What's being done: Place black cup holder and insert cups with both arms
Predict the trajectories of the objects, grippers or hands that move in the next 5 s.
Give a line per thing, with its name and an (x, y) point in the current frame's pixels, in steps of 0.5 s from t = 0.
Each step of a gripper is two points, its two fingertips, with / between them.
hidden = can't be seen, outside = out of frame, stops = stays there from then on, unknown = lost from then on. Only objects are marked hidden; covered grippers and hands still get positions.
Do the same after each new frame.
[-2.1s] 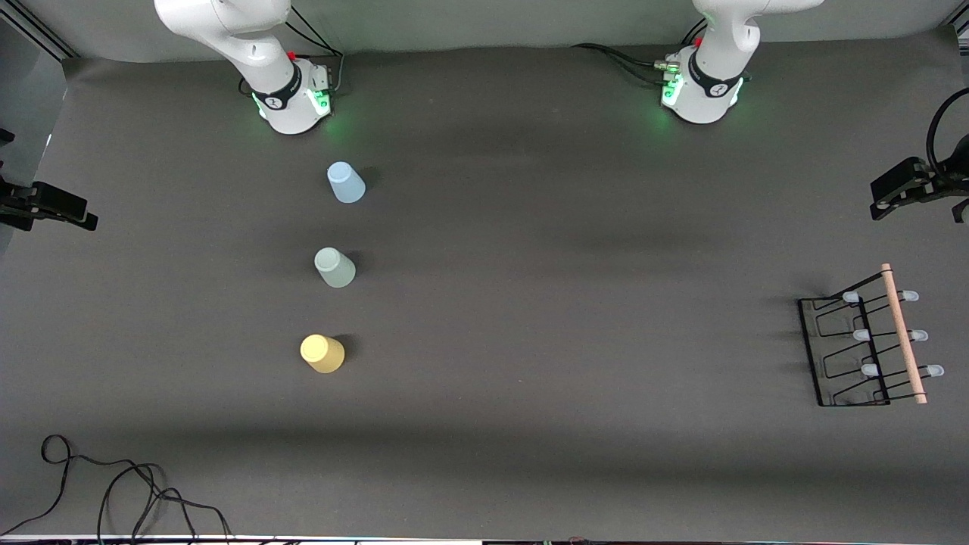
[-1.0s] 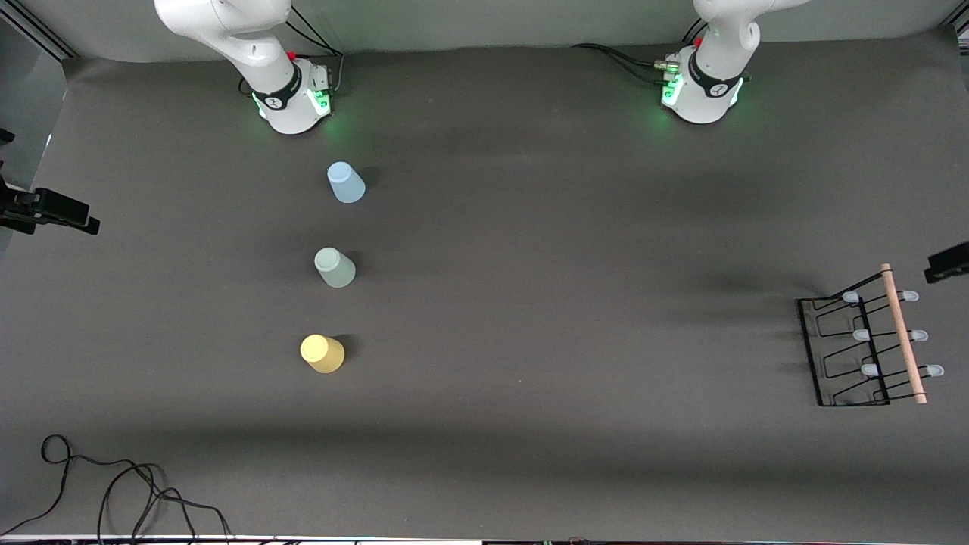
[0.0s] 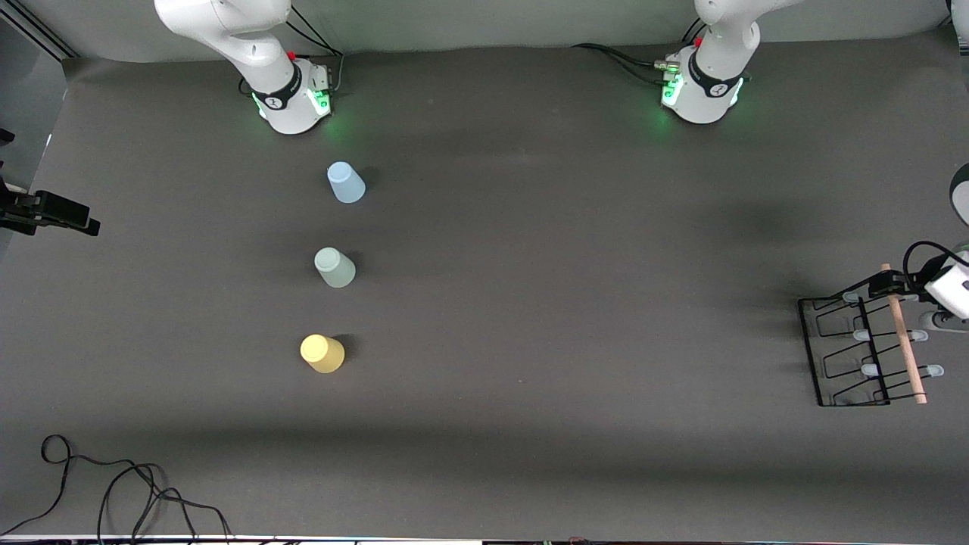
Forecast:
black wire cup holder with wooden handle: (868, 341) (868, 341) (864, 339) (859, 337) (780, 329) (666, 319) (600, 304) (541, 289) (527, 282) (515, 276) (504, 270)
robot's left gripper: (873, 293)/(919, 297) (876, 304)/(912, 307) (887, 309)/(897, 310) (884, 307)/(893, 308) (806, 308)/(815, 308) (671, 286)/(679, 286) (572, 256)/(580, 256) (537, 245)/(544, 245) (521, 243)/(528, 243) (497, 228)/(505, 228) (494, 233)/(503, 233)
robot's right gripper: (37, 229)/(96, 230) (35, 228)/(93, 230) (37, 227)/(95, 228) (38, 227)/(96, 228) (38, 227)/(96, 228) (38, 227)/(96, 228) (39, 226)/(96, 228) (41, 223)/(98, 224) (52, 226)/(108, 226) (50, 225)/(106, 226) (84, 225)/(137, 229)

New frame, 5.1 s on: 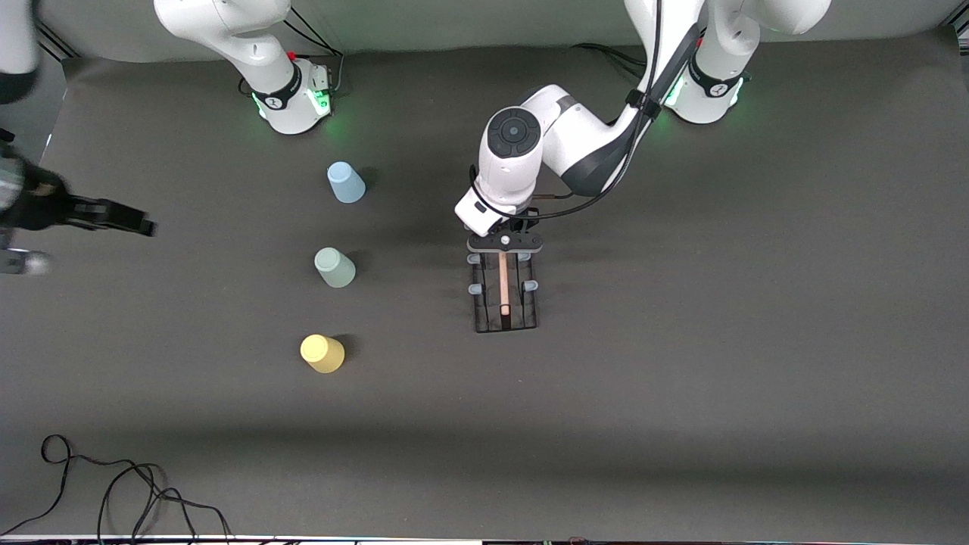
pale green cup: (335, 268) (335, 268) (335, 268) (335, 268) (335, 268) (335, 266) (351, 260) (403, 245) (454, 230) (472, 236) (474, 238)
robot's left gripper: (492, 233)/(504, 233) (488, 228)/(534, 227) (674, 254)/(729, 248) (819, 250)/(877, 244) (830, 244)/(889, 237) (827, 247)/(888, 241) (840, 242)/(904, 236) (840, 240)/(903, 234) (851, 243)/(916, 236) (840, 243)/(903, 237) (819, 245)/(882, 241)
robot's right gripper: (96, 225)/(150, 230) (219, 240)/(267, 248) (263, 251)/(302, 258) (292, 252)/(328, 259) (315, 258)/(349, 267) (321, 265)/(345, 271) (331, 249)/(356, 259) (405, 216)/(430, 230) (454, 208)/(478, 222) (459, 215)/(488, 232) (425, 225)/(463, 246)

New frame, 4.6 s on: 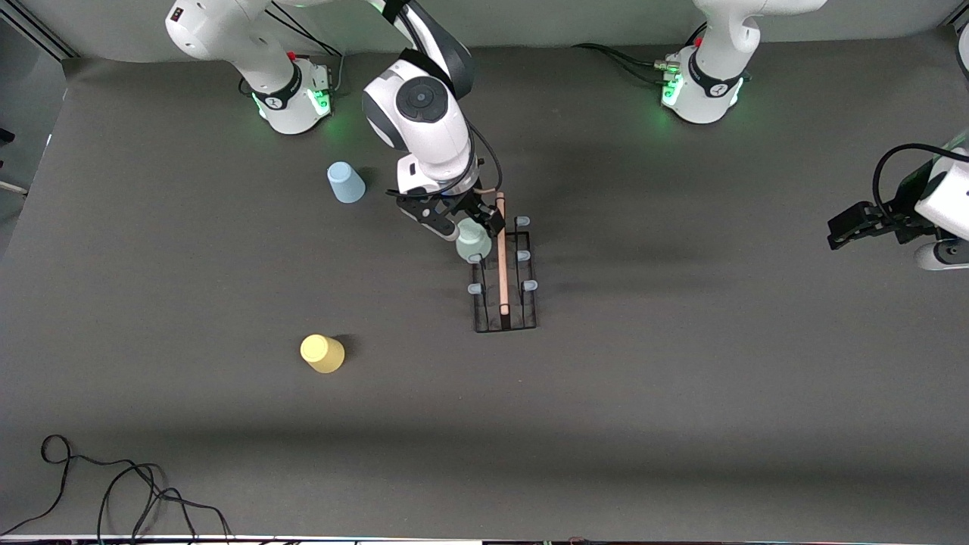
yellow cup: (322, 353) (322, 353) (322, 353) (322, 353) (322, 353) (323, 349) (345, 333) (410, 300) (459, 275) (468, 285) (478, 296)
robot's right gripper: (457, 213)/(491, 234) (400, 242)/(440, 261) (312, 303)/(353, 316) (303, 332)/(342, 341) (295, 341)/(334, 348) (305, 348)/(332, 352) (310, 327)/(338, 332) (396, 287)/(425, 295) (442, 261)/(471, 271) (453, 275)/(481, 285) (450, 277)/(488, 292)

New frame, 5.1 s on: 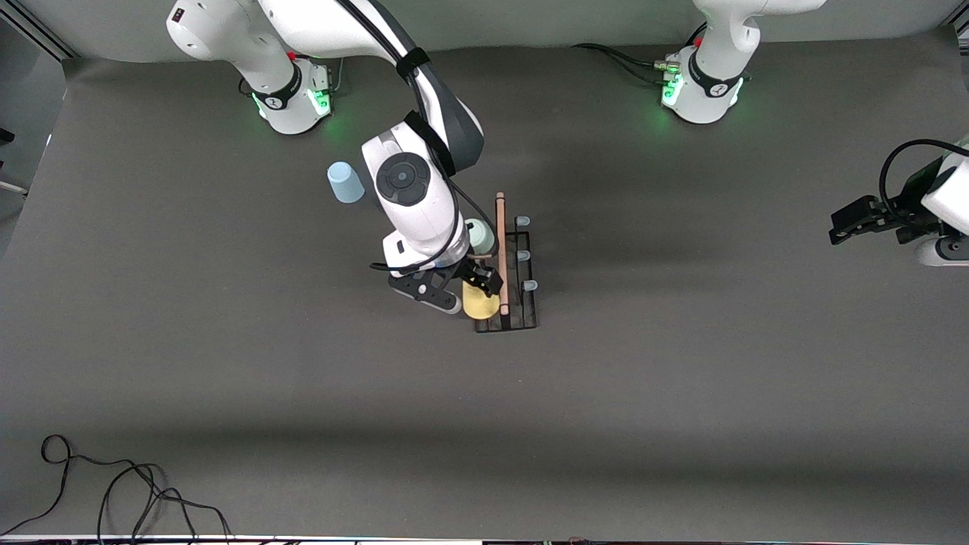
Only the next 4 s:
robot's right gripper: (449, 278)/(489, 293) (381, 272)/(426, 288) (229, 244)/(279, 253) (130, 236)/(186, 238) (125, 237)/(182, 240) (105, 238)/(162, 239) (78, 235)/(137, 234) stops

